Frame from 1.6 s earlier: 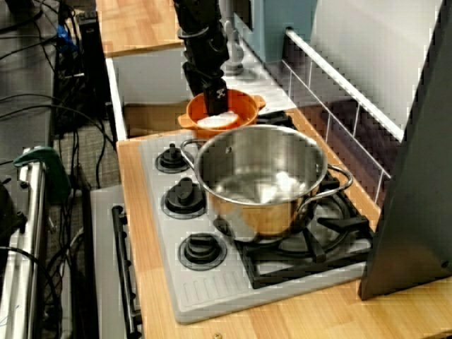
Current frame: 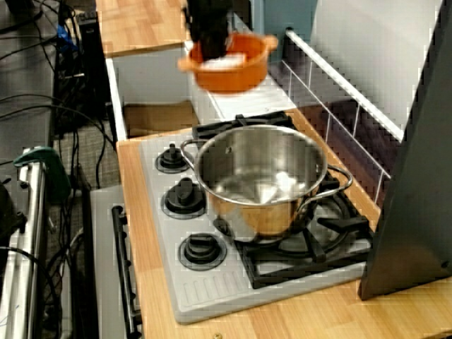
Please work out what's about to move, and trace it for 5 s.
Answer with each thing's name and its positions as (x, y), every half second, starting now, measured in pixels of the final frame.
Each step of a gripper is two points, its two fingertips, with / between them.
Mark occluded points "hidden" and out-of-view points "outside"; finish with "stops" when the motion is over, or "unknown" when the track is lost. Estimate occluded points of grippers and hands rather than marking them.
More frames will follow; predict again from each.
orange plastic pot: (228, 63) (234, 79) (239, 95) (250, 100) (264, 84) (265, 79) (261, 78) (261, 82) (263, 90) (264, 84) (260, 76)
toy salmon sushi: (222, 67) (230, 90) (237, 112) (249, 123) (264, 109) (266, 105) (263, 102) (263, 104) (266, 112) (266, 106) (264, 98)
black robot gripper: (214, 59)/(209, 54) (222, 75)/(216, 70) (230, 91)/(223, 86) (242, 96)/(234, 91) (256, 83)/(248, 78) (256, 80)/(247, 75) (249, 82)/(241, 76) (245, 90)/(237, 82) (248, 99)/(241, 90) (248, 93)/(241, 84) (245, 86)/(238, 77)

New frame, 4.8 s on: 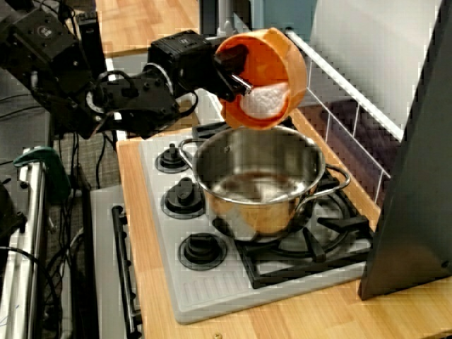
orange plastic pot: (261, 79) (258, 71) (255, 62) (249, 52) (249, 66) (249, 67) (262, 74) (273, 65) (274, 48) (273, 35) (268, 32)
toy salmon sushi: (265, 101) (263, 92) (261, 84) (255, 74) (251, 93) (254, 173) (242, 183) (237, 182) stops
black robot gripper: (246, 90)/(239, 81) (243, 81)/(236, 72) (240, 72)/(234, 63) (235, 64)/(229, 55) (233, 83)/(228, 72) (234, 85)/(229, 74) (246, 88)/(240, 79) (258, 76)/(250, 68) (260, 53)/(252, 46) (261, 35)/(252, 29) (257, 30)/(249, 24)

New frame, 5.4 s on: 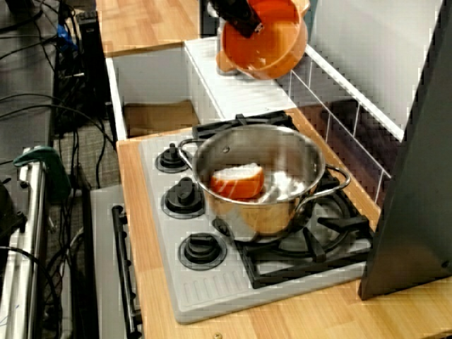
orange plastic pot: (263, 35) (258, 41) (252, 49) (247, 55) (240, 71) (234, 87) (230, 103) (230, 114) (233, 120) stops
black robot gripper: (252, 34)/(244, 28) (246, 42)/(239, 36) (239, 51)/(233, 45) (235, 58)/(229, 52) (230, 72)/(224, 66) (224, 86)/(218, 80) (220, 103)/(214, 96) (220, 114)/(215, 107) (223, 120)/(216, 112) (228, 111)/(218, 101) (235, 94)/(219, 83)

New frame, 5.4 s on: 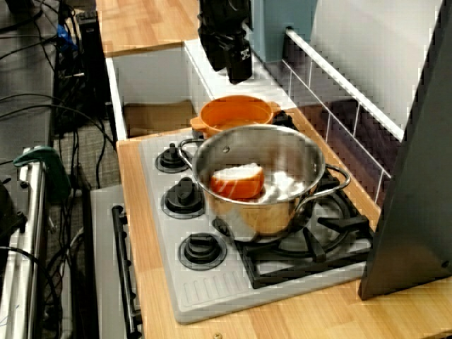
toy salmon sushi: (237, 182) (237, 182) (237, 182) (237, 182) (237, 182) (237, 182) (237, 182) (232, 181) (224, 179) stops
large steel pot: (259, 182) (259, 182) (259, 182) (259, 182) (259, 182) (259, 182) (259, 182) (254, 179) (244, 174) (241, 172) (241, 172)
black robot gripper: (240, 81)/(220, 68) (239, 79)/(221, 67) (232, 84)/(218, 71) (234, 117)/(220, 101) (236, 150)/(222, 130) (259, 165)/(243, 142) (276, 175)/(258, 150) (263, 179)/(246, 155) (245, 182)/(227, 158) (245, 180)/(227, 157) (253, 175)/(236, 154)

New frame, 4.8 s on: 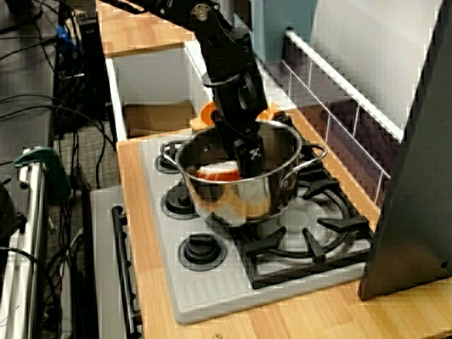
black robot gripper: (252, 177)/(235, 155) (253, 174)/(236, 153) (248, 178)/(231, 156) (244, 182)/(226, 159) (242, 180)/(225, 158) (242, 163)/(231, 148) (238, 148)/(230, 137) (236, 133)/(223, 122) (234, 119)/(217, 107) (223, 81)/(205, 71) (211, 45)/(194, 39)

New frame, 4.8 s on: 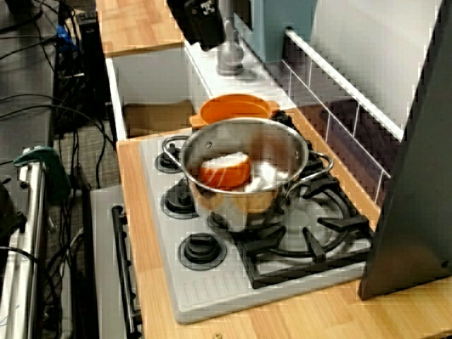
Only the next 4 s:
orange plastic pot: (235, 121) (235, 121) (235, 121) (235, 121) (234, 121) (233, 121) (227, 117) (223, 90) (219, 64)
black robot gripper: (213, 47)/(196, 41) (208, 42)/(190, 36) (213, 62)/(195, 54) (220, 89)/(202, 78) (223, 108)/(208, 97) (220, 116)/(212, 108) (216, 111)/(210, 104) (211, 85)/(206, 79) (207, 60)/(201, 54)

